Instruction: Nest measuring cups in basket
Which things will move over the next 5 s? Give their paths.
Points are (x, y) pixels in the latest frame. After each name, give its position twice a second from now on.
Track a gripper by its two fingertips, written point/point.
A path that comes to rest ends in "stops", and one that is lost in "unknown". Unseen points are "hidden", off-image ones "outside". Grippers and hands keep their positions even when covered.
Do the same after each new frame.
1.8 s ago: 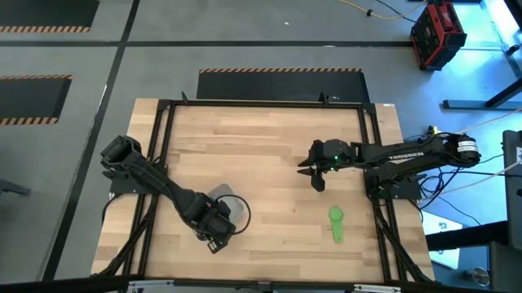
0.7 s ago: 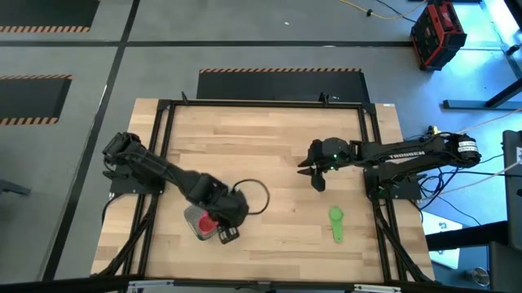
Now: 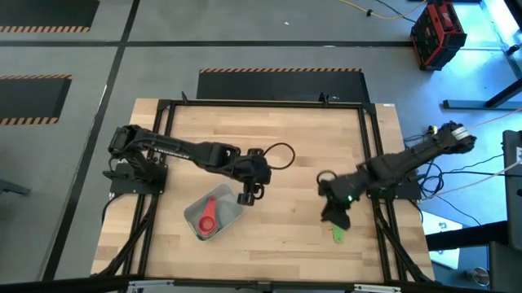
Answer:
green measuring cup: (336, 222) (336, 222) (336, 222) (336, 222) (336, 222) (336, 222) (336, 222) (336, 222) (332, 222) (323, 218) (320, 215)
robot's left gripper: (266, 179)/(265, 187) (267, 179)/(265, 188) (266, 179)/(265, 188) (269, 180)/(268, 188) (278, 188)/(276, 196) (291, 197)/(290, 204) (295, 199)/(293, 206) (296, 199)/(295, 206) (296, 199)/(295, 207) (296, 199)/(295, 207) (297, 204)/(295, 212)
robot's right gripper: (322, 220)/(322, 215) (334, 243)/(333, 237) (352, 258)/(349, 251) (353, 246)/(351, 240) (349, 231)/(347, 225) (358, 225)/(357, 218) (355, 224)/(354, 218) (351, 228)/(350, 222) (344, 225)/(342, 219) (327, 218)/(326, 211) (329, 217)/(328, 211)

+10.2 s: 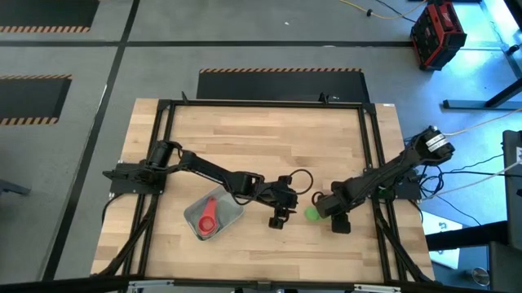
green measuring cup: (321, 213) (321, 213) (319, 213) (310, 209) (294, 198) (280, 185) (274, 182) stops
robot's left gripper: (298, 204)/(297, 212) (298, 204)/(297, 212) (298, 204)/(297, 212) (294, 200)/(292, 209) (275, 192)/(274, 200) (264, 189)/(263, 197) (264, 187)/(263, 196) (270, 186)/(269, 195) (271, 185)/(270, 192) stops
robot's right gripper: (336, 218)/(336, 209) (337, 217)/(336, 209) (337, 217)/(336, 210) (326, 213)/(326, 206) (306, 202)/(306, 195) (287, 182)/(289, 175) (280, 179)/(283, 172) stops

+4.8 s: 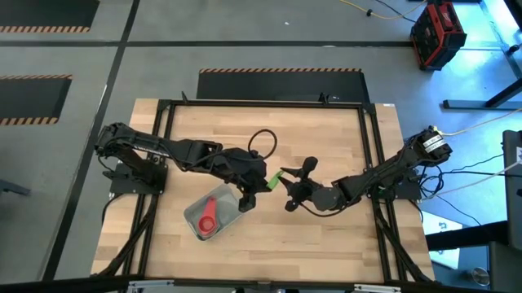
green measuring cup: (273, 181) (273, 181) (271, 180) (265, 179) (237, 183) (208, 200) (207, 211) (206, 218) stops
robot's left gripper: (272, 188)/(272, 189) (272, 187)/(272, 189) (272, 187)/(272, 188) (268, 185)/(268, 186) (235, 190)/(235, 191) (211, 210)/(211, 211) (206, 223)/(206, 224) (201, 224)/(201, 226) (204, 227)/(203, 229) (205, 227)/(203, 232) (203, 232)/(203, 239)
robot's right gripper: (278, 176)/(280, 169) (278, 176)/(280, 169) (276, 176)/(281, 165) (285, 184)/(289, 173) (306, 194)/(307, 180) stops

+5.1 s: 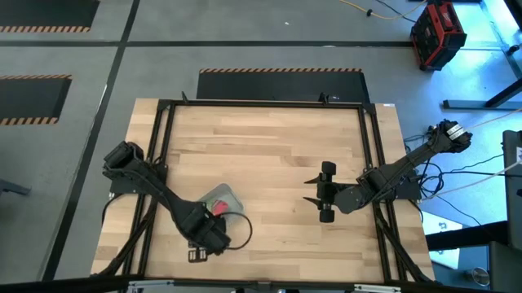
robot's left gripper: (200, 233)/(200, 240) (211, 219)/(214, 224) (202, 214)/(207, 218) (192, 205)/(197, 209) (193, 206)/(198, 210) (196, 211)/(196, 211) (202, 204)/(202, 204) (215, 204)/(215, 204) (222, 201)/(222, 201) (273, 193)/(273, 193) (270, 146)/(270, 146)
robot's right gripper: (304, 197)/(305, 183) (305, 200)/(305, 186) (305, 200)/(305, 186) (305, 200)/(305, 186) (305, 200)/(305, 186) (304, 200)/(304, 186) (304, 200)/(304, 186) (304, 200)/(304, 186) (304, 200)/(304, 186) (292, 195)/(292, 188) (313, 178)/(313, 176)

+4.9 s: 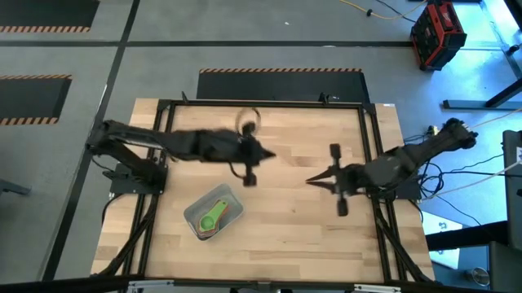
robot's left gripper: (277, 157)/(277, 157) (224, 122)/(224, 122) (196, 134)/(196, 134) (194, 148)/(194, 148) (199, 156)/(199, 156) (204, 159)/(204, 159) (205, 160)/(205, 160) (206, 162)/(206, 162) stops
robot's right gripper: (305, 183)/(305, 181) (350, 162)/(349, 160) (361, 159)/(360, 158) (356, 167)/(356, 166) (350, 172)/(349, 171) (341, 178)/(341, 177) (335, 183)/(335, 182) stops

